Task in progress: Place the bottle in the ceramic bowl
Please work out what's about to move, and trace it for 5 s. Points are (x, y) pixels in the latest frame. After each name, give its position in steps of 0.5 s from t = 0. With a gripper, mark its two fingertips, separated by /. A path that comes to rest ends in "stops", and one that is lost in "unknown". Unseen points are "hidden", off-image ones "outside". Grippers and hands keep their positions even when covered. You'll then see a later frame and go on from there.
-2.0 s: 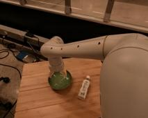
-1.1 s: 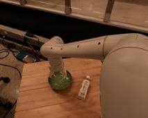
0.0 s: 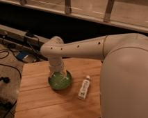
robot's right gripper: (52, 77)/(66, 75) (52, 73)/(66, 70) (63, 68)/(77, 65) (75, 70)/(89, 68) (77, 76)/(92, 74) (77, 78)/(92, 75) (80, 80)/(94, 79) (84, 83)/(97, 85) (80, 85)/(93, 86) (75, 86)/(88, 85) (74, 86)/(87, 84)

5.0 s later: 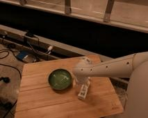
small white labeled bottle: (84, 88) (84, 88) (84, 88) (85, 87) (86, 84) (86, 81) (78, 77) (68, 76) (59, 76) (55, 76) (51, 76)
robot's right gripper: (74, 86)/(87, 84) (80, 86)/(92, 84) (78, 87)/(91, 86) (80, 90)/(87, 89) (86, 86)/(87, 86) (87, 81)/(88, 81) (78, 77)/(79, 76) (69, 75)/(70, 75) (61, 76)/(62, 75) (61, 76)/(62, 75) (55, 76)/(56, 75)

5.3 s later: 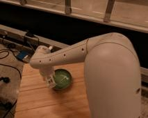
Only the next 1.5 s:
small white labeled bottle: (48, 76) (48, 74) (51, 72) (55, 72)
robot's right gripper: (49, 76)/(50, 76) (48, 74)/(49, 74) (53, 72)/(54, 71) (56, 71)/(58, 70)

